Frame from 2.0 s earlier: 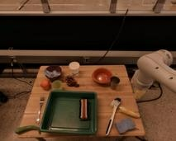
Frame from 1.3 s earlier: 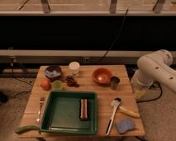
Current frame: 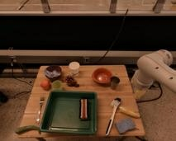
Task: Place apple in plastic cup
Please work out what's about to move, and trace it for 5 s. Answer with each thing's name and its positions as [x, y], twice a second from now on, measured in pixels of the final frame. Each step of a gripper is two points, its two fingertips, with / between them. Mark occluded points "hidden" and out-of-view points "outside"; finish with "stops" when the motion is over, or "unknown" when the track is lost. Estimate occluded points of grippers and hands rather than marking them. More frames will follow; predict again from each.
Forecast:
robot's right gripper: [134, 101]/[130, 84] [131, 99]/[127, 83] [111, 97]/[107, 82] [90, 97]/[86, 82] [85, 97]/[81, 83] [85, 96]/[81, 82] [81, 85]/[78, 72] [70, 78]/[66, 65] [59, 78]/[54, 66] [50, 81]/[44, 69] [48, 84]/[40, 73]

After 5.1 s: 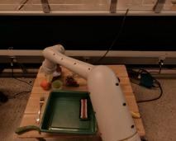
red apple: [46, 85] [46, 85] [46, 85] [46, 85] [45, 85] [45, 85] [43, 85] [40, 82] [42, 78] [50, 77] [57, 76]
robot's right gripper: [48, 85]/[40, 74] [48, 87]/[39, 77] [47, 88]/[38, 79] [48, 90]/[38, 81] [50, 90]/[40, 82] [47, 88]/[44, 86] [43, 88]/[42, 87] [40, 85]/[39, 84] [43, 79]/[42, 78] [54, 78]/[53, 77] [58, 79]/[57, 78]

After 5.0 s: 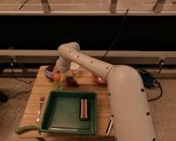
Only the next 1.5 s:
red apple: [57, 76] [57, 78] [56, 80] [55, 81]
robot's right gripper: [58, 79]/[57, 78] [59, 83]/[55, 78] [62, 88]/[50, 76] [62, 88]/[50, 76]

